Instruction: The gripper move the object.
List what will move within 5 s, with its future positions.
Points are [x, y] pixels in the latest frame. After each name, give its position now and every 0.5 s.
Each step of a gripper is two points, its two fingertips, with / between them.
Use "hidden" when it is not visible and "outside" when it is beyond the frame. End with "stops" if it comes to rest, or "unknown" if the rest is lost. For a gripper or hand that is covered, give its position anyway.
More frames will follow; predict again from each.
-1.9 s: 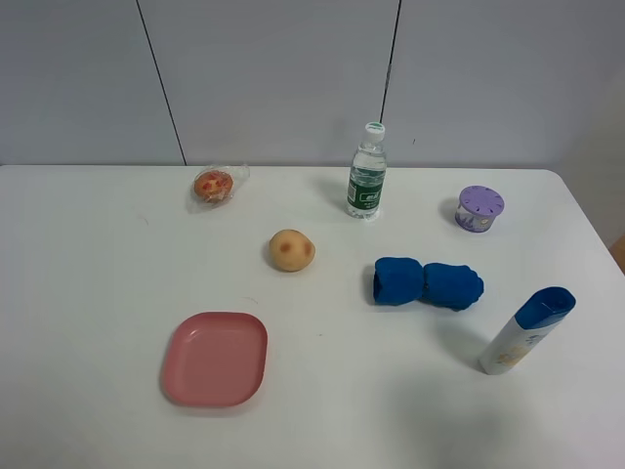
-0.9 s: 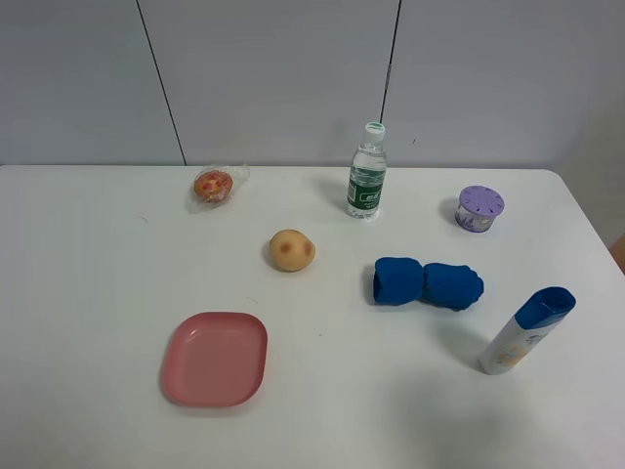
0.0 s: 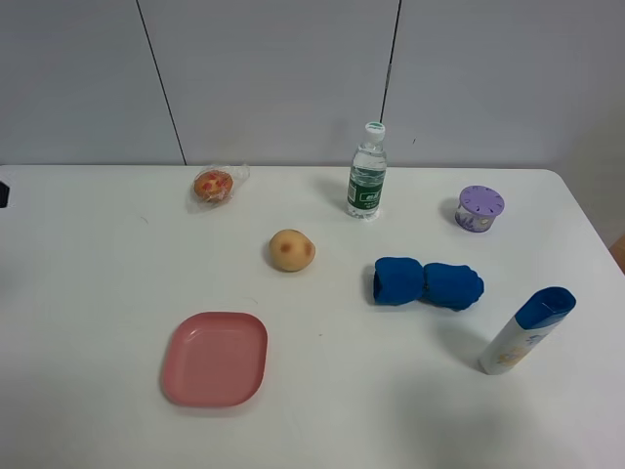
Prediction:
round tan potato: [292, 250] [292, 250] [292, 250] [292, 250] [292, 250] [292, 250] [293, 250] [306, 227] [357, 175] [442, 140] [456, 169]
black robot gripper: [4, 205]/[7, 187] [149, 198]/[151, 171] [254, 211]/[257, 180] [283, 240]/[290, 212] [292, 252]/[300, 226] [301, 264]/[310, 240] [312, 270]/[311, 245] [330, 249]/[315, 217] [384, 204]/[367, 164] [474, 172]/[452, 127] [485, 200]/[466, 158]

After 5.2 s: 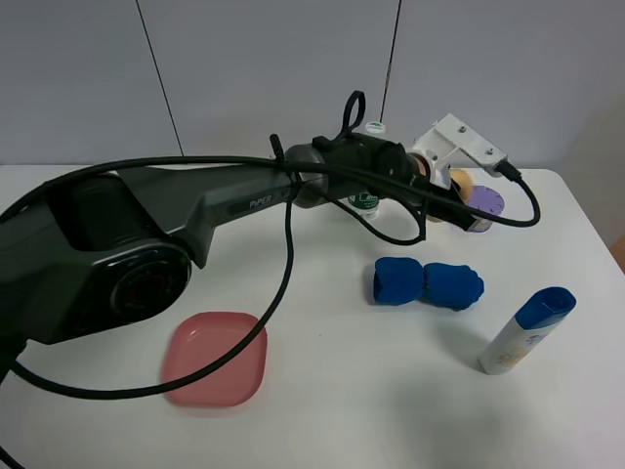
round tan potato: [446, 195] [435, 222] [426, 227] stops
black robot gripper: [473, 225]/[456, 187] [459, 254]/[443, 215] [440, 257]/[453, 233] [458, 239]/[472, 210] [504, 183]/[523, 144] [432, 121]/[455, 86] [185, 28]/[187, 6] [68, 59]/[59, 15] outside outside outside

